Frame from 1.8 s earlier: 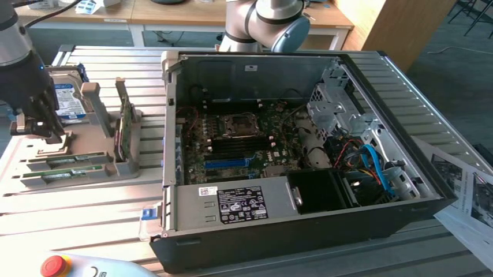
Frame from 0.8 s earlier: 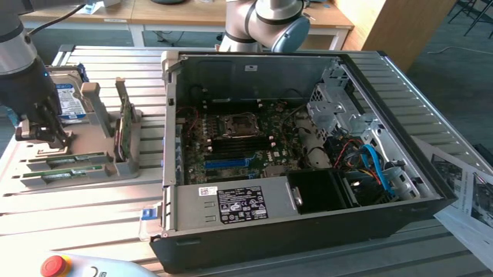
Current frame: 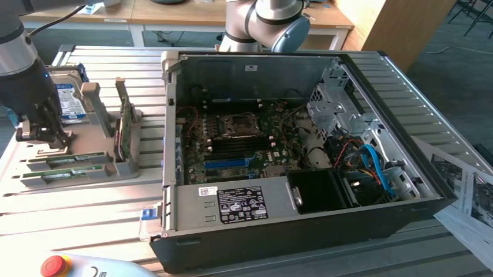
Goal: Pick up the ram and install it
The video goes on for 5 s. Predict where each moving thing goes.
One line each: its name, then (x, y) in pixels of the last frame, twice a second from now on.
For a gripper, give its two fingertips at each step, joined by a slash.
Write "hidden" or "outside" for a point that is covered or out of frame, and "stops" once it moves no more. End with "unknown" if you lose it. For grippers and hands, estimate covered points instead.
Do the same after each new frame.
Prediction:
gripper: (62, 142)/(60, 148) (61, 143)/(59, 149) (60, 145)/(59, 152) (59, 148)/(58, 155) (58, 151)/(57, 157) (57, 153)/(56, 159) (57, 155)/(55, 161) (57, 155)/(55, 162) (57, 156)/(55, 162) (59, 156)/(58, 162) (62, 156)/(61, 163)

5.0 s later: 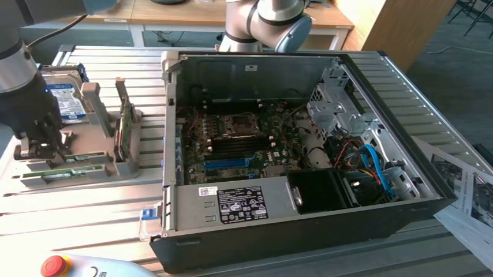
gripper: (62, 156)/(61, 163) (65, 156)/(64, 163) (65, 156)/(64, 163) (66, 157)/(64, 163) (67, 158)/(65, 164) (68, 159)/(66, 166) (69, 161)/(67, 167) (70, 162)/(68, 169) stops

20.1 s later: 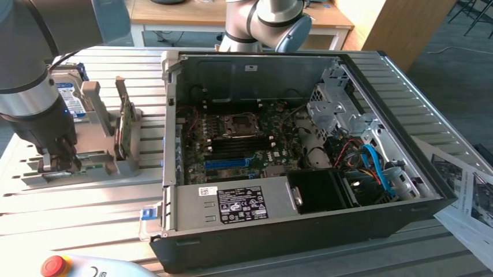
green RAM stick: (63, 173) (62, 171) (61, 170) (60, 168) (58, 165) (56, 163) (54, 161) (52, 158) (50, 155) (48, 153) (46, 150)
gripper: (75, 169)/(75, 170) (74, 168)/(74, 169) (73, 166)/(73, 167) (72, 164)/(71, 165) (70, 162)/(70, 163) (68, 160)/(68, 161) (67, 157)/(66, 158) (65, 155)/(65, 156) (63, 152)/(62, 153) (61, 149)/(60, 150) (59, 146)/(58, 147)

